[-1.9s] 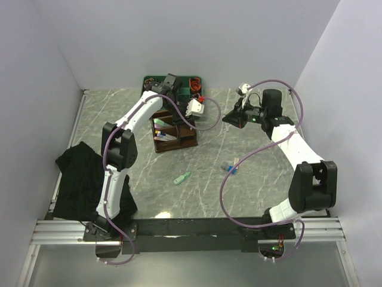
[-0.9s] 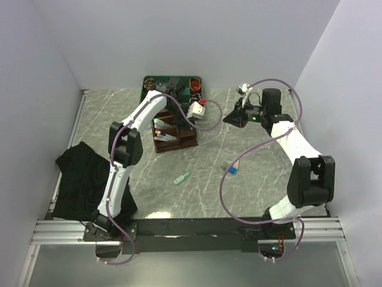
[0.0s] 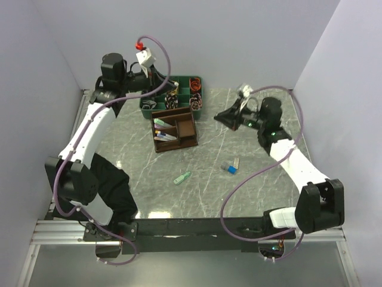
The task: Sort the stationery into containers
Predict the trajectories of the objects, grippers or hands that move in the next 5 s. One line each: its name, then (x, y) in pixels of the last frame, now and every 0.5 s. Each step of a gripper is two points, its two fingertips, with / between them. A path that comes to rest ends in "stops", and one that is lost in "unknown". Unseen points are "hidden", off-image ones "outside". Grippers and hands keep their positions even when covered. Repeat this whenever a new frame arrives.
white marker body: (216, 123) (196, 118) (193, 101) (191, 93) (191, 93) (190, 92) (190, 92) (190, 92) (190, 91) (190, 89) (190, 86)
black marker cap with white end: (175, 87) (192, 79) (201, 73) (200, 71) stops
robot's left gripper: (176, 86)/(177, 87) (193, 77)/(193, 78) (201, 71)/(202, 72) (201, 69)/(201, 70) (200, 68)/(200, 69) (200, 71)/(200, 72) stops
robot's right gripper: (214, 116)/(214, 116) (194, 110)/(195, 110) (192, 94)/(192, 94) (191, 85)/(191, 85) (190, 86)/(190, 85) (189, 84)/(189, 84) (189, 84)/(189, 84) (189, 84)/(189, 84) (190, 83)/(190, 83) (191, 81)/(191, 81) (191, 79)/(191, 78)

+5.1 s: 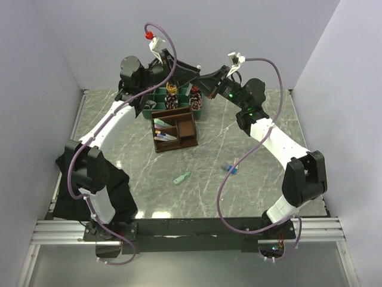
black marker cap with white end: (198, 71) (197, 69) (197, 65) (195, 68) (191, 71) (191, 70) stops
robot's left gripper: (196, 69)/(200, 74) (183, 62)/(187, 72) (183, 78)/(185, 88) (188, 82)/(189, 89) (190, 86)/(190, 89) stops
robot's right gripper: (191, 78)/(191, 78) (192, 75)/(192, 75) (191, 73)/(191, 72) (187, 77)/(187, 77) (185, 79)/(185, 79) (182, 82)/(185, 77) (182, 92)/(185, 85) (186, 75)/(191, 67) (185, 70)/(189, 65) (184, 68)/(187, 64) (183, 69)/(184, 68)

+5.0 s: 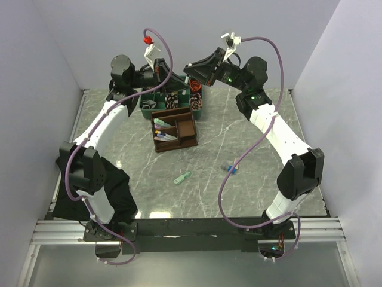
white marker body: (186, 83) (188, 80) (190, 78) (190, 75) (183, 81) (182, 91) (181, 112) (175, 127) (168, 131) (168, 133) (167, 134)
black marker cap with white end: (189, 68) (190, 67) (189, 66) (190, 63) (180, 70) (178, 80) (178, 100) (170, 116) (162, 123) (161, 126) (160, 129)
robot's left gripper: (190, 86)/(190, 86) (192, 84)/(192, 84) (192, 82)/(192, 82) (190, 78)/(190, 78) (186, 81)/(186, 81) (186, 85)/(186, 85) (173, 82)/(178, 90) (119, 68)/(142, 86) (95, 87)/(120, 94) stops
robot's right gripper: (184, 68)/(184, 67) (184, 69)/(185, 67) (182, 69)/(183, 67) (184, 63)/(186, 63) (176, 70)/(178, 68) (177, 75)/(178, 73) (175, 91)/(176, 90) (168, 114)/(169, 112) (159, 125)/(159, 123) (160, 130)/(160, 128) (161, 132)/(161, 130)

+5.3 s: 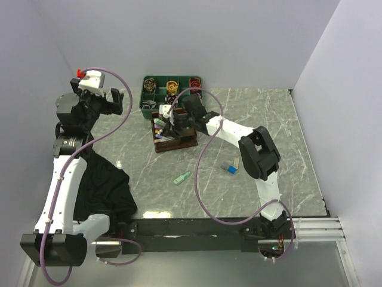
blue and grey glue stick: (229, 168) (229, 168) (229, 168) (229, 168) (229, 168) (229, 168) (229, 168) (229, 168) (227, 166) (220, 155) (213, 144)
robot's left gripper: (98, 87)/(122, 93) (98, 82)/(123, 89) (110, 91)/(132, 101) (163, 130)/(176, 143) (173, 136)/(184, 151) (172, 118)/(183, 135) (179, 107)/(191, 124) (181, 107)/(193, 123) (181, 108)/(193, 124) (187, 132)/(195, 142) (196, 127)/(202, 134)
robot's right gripper: (163, 136)/(164, 131) (168, 132)/(169, 124) (187, 155)/(184, 148) (204, 146)/(209, 143) (218, 151)/(220, 144) (229, 167)/(232, 160) (233, 176)/(236, 168) (231, 173)/(234, 166) (231, 171)/(232, 167) (227, 157)/(228, 152) (218, 149)/(219, 143)

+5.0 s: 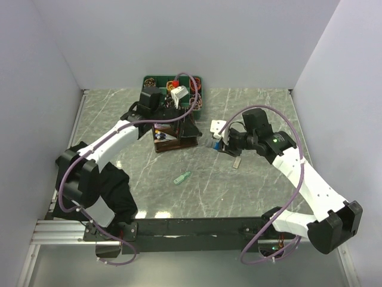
blue and grey glue stick: (213, 145) (211, 140) (209, 137) (209, 136) (208, 135) (208, 136) (208, 137) (201, 126) (194, 110) (197, 106) (197, 104)
robot's left gripper: (195, 127)/(202, 134) (202, 132)/(206, 137) (205, 136)/(207, 138) (206, 135)/(207, 137) (206, 133)/(208, 136) (207, 133)/(208, 136) (207, 134)/(207, 135) (187, 115)/(187, 116) (189, 111)/(189, 111) (192, 107)/(192, 107) (192, 103)/(191, 103)
robot's right gripper: (218, 149)/(219, 143) (215, 144)/(216, 138) (214, 141)/(215, 136) (213, 141)/(215, 135) (213, 140)/(214, 134) (213, 140)/(214, 134) (214, 141)/(216, 133) (236, 119)/(246, 111) (223, 97)/(223, 103) (208, 101)/(207, 106) (203, 99)/(203, 104)

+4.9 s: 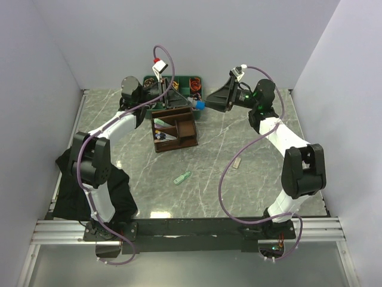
blue and grey glue stick: (196, 104) (198, 106) (199, 107) (201, 107) (202, 106) (187, 96) hidden hidden (167, 136) stops
robot's left gripper: (192, 104)/(191, 104) (194, 104)/(194, 104) (195, 104)/(194, 104) (195, 105)/(195, 105) (182, 109)/(184, 108) (144, 102)/(154, 110) (119, 110)/(137, 119) (116, 119)/(134, 126) (115, 121)/(132, 127) stops
robot's right gripper: (203, 99)/(203, 104) (199, 102)/(199, 107) (199, 103)/(199, 107) (201, 103)/(201, 106) (205, 103)/(206, 105) (190, 92)/(192, 89) (191, 123)/(191, 117) (195, 119)/(193, 113) (192, 124)/(189, 120) (189, 124)/(186, 120) (187, 124)/(181, 116)

